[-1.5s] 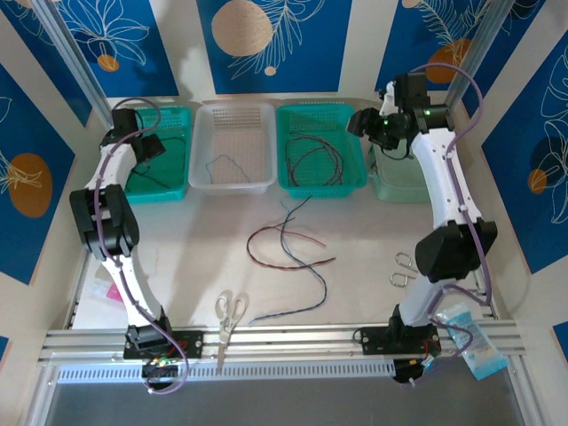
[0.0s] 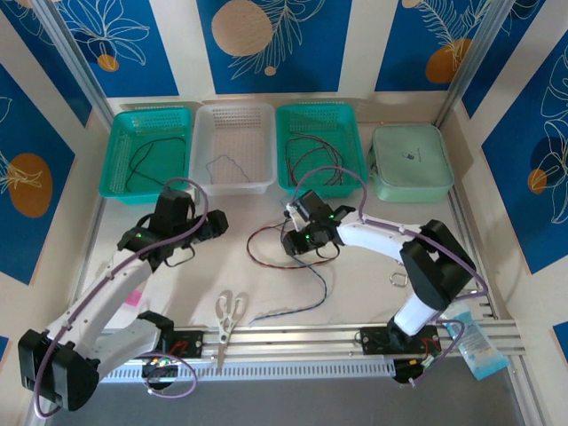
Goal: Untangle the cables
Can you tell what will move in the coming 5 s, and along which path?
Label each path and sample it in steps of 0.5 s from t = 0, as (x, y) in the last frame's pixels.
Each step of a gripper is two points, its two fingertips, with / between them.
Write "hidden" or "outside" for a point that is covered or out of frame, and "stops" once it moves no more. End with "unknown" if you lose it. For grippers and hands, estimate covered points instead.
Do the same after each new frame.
blue cable: (302, 264) (302, 264) (302, 264) (302, 264) (302, 264) (308, 258) (312, 252) (312, 248) (321, 240) (330, 231) (338, 216)
black cable: (301, 263) (301, 263) (301, 263) (301, 263) (301, 263) (307, 252) (312, 243) (313, 236) (320, 225) (326, 213) (328, 198)
robot's left gripper: (202, 227)/(223, 221) (212, 234)/(232, 227) (216, 236)/(235, 228) (217, 238)/(237, 232) (216, 240)/(237, 233) (229, 228)/(248, 222) (271, 203)/(286, 196) (297, 193)/(303, 189) (301, 180)/(309, 174) (306, 179)/(316, 170) (315, 172)/(315, 171)
robot's right gripper: (289, 248)/(297, 244) (286, 245)/(293, 242) (287, 246)/(292, 244) (288, 246)/(292, 244) (292, 243)/(292, 243) (298, 215)/(298, 215) (310, 196)/(310, 196) (309, 190)/(309, 190) (323, 181)/(323, 181) (320, 176)/(320, 176) (324, 173)/(324, 173)

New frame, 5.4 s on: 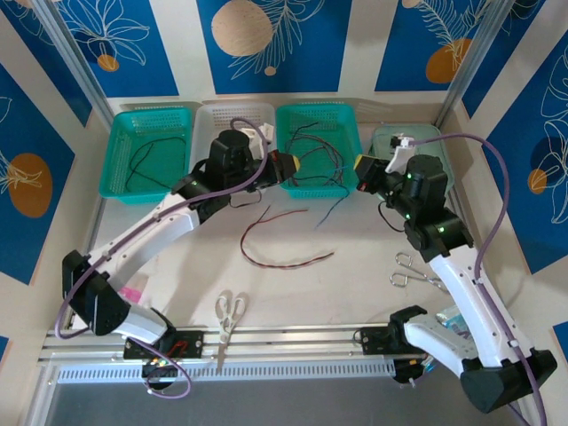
blue cable: (343, 184) (377, 157) (401, 153) (402, 158) (375, 166) (354, 164) (343, 151) (343, 149) (349, 153) (352, 155) (345, 157)
black cable: (311, 176) (283, 164) (256, 162) (234, 162) (198, 158) (173, 142) (156, 111) (149, 127) (159, 152) (164, 163) (165, 167)
robot's left gripper: (297, 164)/(297, 164) (243, 151)/(243, 151) (199, 147)/(200, 147) (166, 151)/(167, 151) (156, 137)/(156, 137) (158, 120)/(159, 120) (113, 46)/(114, 46) (117, 38)/(118, 38) (151, 115)/(151, 115) (157, 155)/(157, 155) (149, 161)/(168, 145)
robot's right gripper: (361, 158)/(361, 158) (406, 143)/(406, 143) (430, 146)/(430, 146) (445, 153)/(445, 153) (429, 139)/(429, 139) (364, 111)/(364, 111) (361, 108)/(361, 108) (358, 111)/(358, 111) (367, 111)/(368, 111) (368, 113)/(368, 113) (362, 118)/(362, 118)

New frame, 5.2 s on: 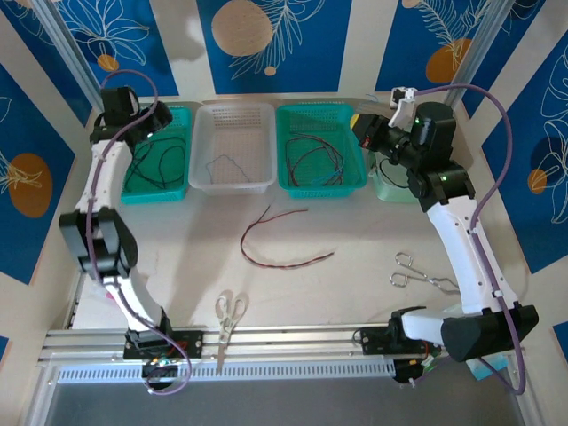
blue cable: (342, 158) (333, 146) (331, 141) (330, 138) (328, 140) (324, 143) (307, 142) (255, 127) (237, 157) (240, 159) (242, 160)
robot's left gripper: (143, 130)/(166, 115) (251, 140)/(271, 147) (303, 154)/(314, 162) (312, 168)/(314, 169) (301, 156)/(301, 156) (295, 164)/(301, 159) (246, 147)/(262, 139) (215, 175)/(234, 169) (206, 183)/(225, 177) (206, 188)/(226, 182) (209, 208)/(229, 204)
robot's right gripper: (355, 119)/(355, 119) (346, 106)/(346, 106) (341, 104)/(341, 104) (341, 106)/(341, 106) (348, 105)/(348, 105) (353, 107)/(353, 107) (326, 79)/(326, 79) (266, 40)/(266, 40) (248, 131)/(248, 131) (243, 122)/(258, 125) (276, 138)/(296, 140)

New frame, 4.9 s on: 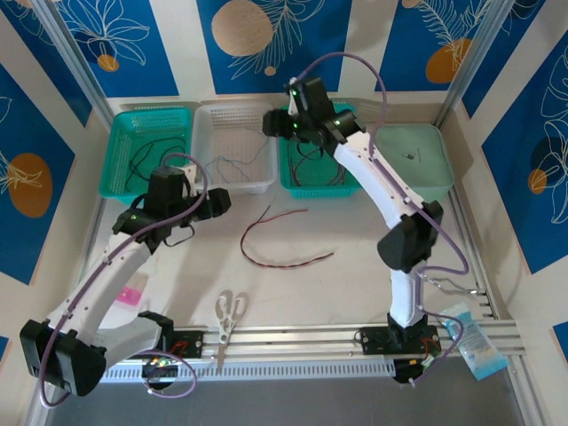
red cable: (278, 241) (278, 241) (278, 241) (278, 241) (278, 241) (278, 241) (278, 241) (278, 241) (276, 238) (276, 221) (281, 213)
black cable: (272, 245) (272, 245) (272, 245) (272, 245) (272, 245) (272, 245) (272, 245) (272, 245) (272, 241) (273, 223) (279, 212)
robot's left gripper: (207, 203)/(227, 198) (234, 226)/(251, 230) (259, 213)/(270, 219) (264, 207)/(274, 213) (260, 214)/(269, 220) (260, 211)/(268, 216) (259, 212)/(268, 217) (265, 214)/(265, 214) (265, 201)/(265, 201) (276, 173)/(276, 173) (284, 164)/(284, 164)
robot's right gripper: (268, 125)/(287, 126) (329, 196)/(349, 201) (356, 199)/(374, 208) (364, 199)/(381, 209) (363, 199)/(379, 208) (363, 200)/(379, 209) (363, 200)/(379, 209) (363, 199)/(379, 208) (351, 195)/(367, 202) (298, 196)/(308, 189) (294, 149)/(300, 149)

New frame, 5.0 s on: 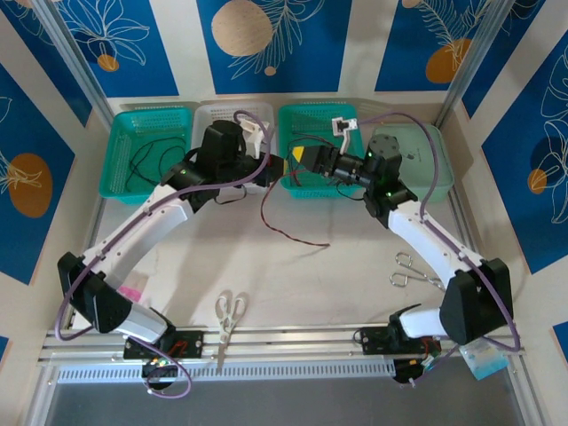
red cable: (281, 213) (279, 212) (278, 212) (279, 212) (279, 212) (289, 209) (300, 205) (314, 196) (339, 170) (364, 145) (379, 155)
black cable: (279, 212) (276, 212) (276, 211) (276, 211) (277, 211) (284, 208) (293, 205) (293, 196) (260, 162) (227, 129) (199, 131)
robot's left gripper: (284, 164)/(284, 164) (282, 162)/(283, 162) (282, 163)/(283, 163) (283, 163)/(283, 163) (283, 163)/(283, 163) (283, 163)/(283, 163) (283, 163)/(283, 163) (268, 149)/(269, 149) (198, 116)/(198, 116) (136, 123)/(136, 123) (110, 122)/(110, 122)
robot's right gripper: (295, 150)/(300, 150) (285, 154)/(288, 157) (293, 148)/(297, 156) (288, 150)/(292, 158) (301, 145)/(305, 154) (306, 161)/(311, 174) (298, 170)/(298, 171) (347, 148)/(347, 148) (417, 125)/(418, 125) (466, 139)/(466, 140) (489, 157)/(489, 158)

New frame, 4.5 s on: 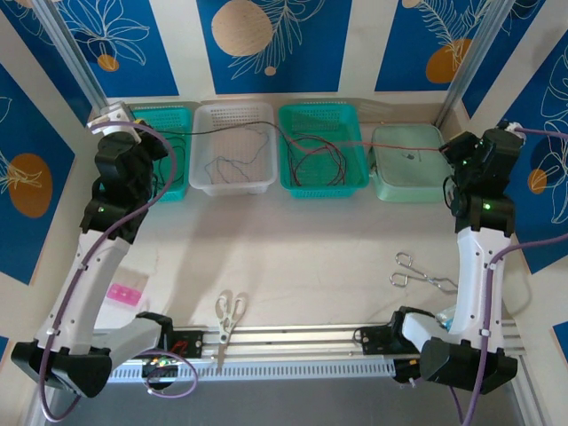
red cable: (364, 145) (379, 155) (395, 165) (402, 165) (401, 158) (382, 142) (358, 126) (342, 118) (320, 125) (305, 142) (315, 154)
black cable: (227, 129) (199, 131) (171, 132) (158, 136) (160, 148) (162, 161) (160, 165) stops
robot's left gripper: (137, 123)/(137, 123) (109, 122)/(110, 122) (110, 75)/(110, 75) (111, 31)/(111, 31) (130, 99)/(131, 98) (132, 148)/(132, 148) (150, 175)/(159, 166) (134, 160)/(157, 140) (129, 148)/(157, 132) (153, 151)/(184, 139) (167, 158)/(199, 149)
robot's right gripper: (465, 139)/(465, 139) (490, 157)/(490, 158) (474, 148)/(475, 149) (466, 144)/(466, 145) (456, 134)/(456, 135) (425, 110)/(425, 111) (394, 79)/(394, 80) (378, 57)/(378, 57) (360, 37)/(361, 37) (329, 106)/(329, 106) (322, 153)/(329, 153)

